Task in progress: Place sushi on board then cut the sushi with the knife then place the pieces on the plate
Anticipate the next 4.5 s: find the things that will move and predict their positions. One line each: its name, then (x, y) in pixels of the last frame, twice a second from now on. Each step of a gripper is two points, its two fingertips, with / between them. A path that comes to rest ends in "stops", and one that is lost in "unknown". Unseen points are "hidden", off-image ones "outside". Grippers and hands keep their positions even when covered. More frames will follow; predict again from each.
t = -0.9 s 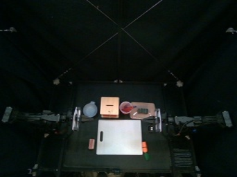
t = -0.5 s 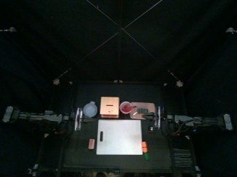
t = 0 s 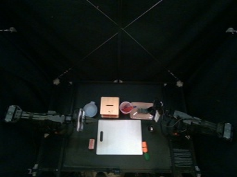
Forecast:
dark green sushi roll: (143, 111) (143, 111) (143, 111) (143, 111) (142, 111) (142, 110) (143, 112) (141, 120) (136, 129) (130, 132)
right gripper: (143, 112)/(144, 110) (143, 114)/(145, 106) (142, 115)/(145, 106) (141, 115)/(144, 107) (142, 114)/(144, 108) (142, 112)/(144, 108) (142, 114)/(144, 110) (141, 122)/(143, 118) (135, 131)/(137, 127) (129, 134)/(132, 130)

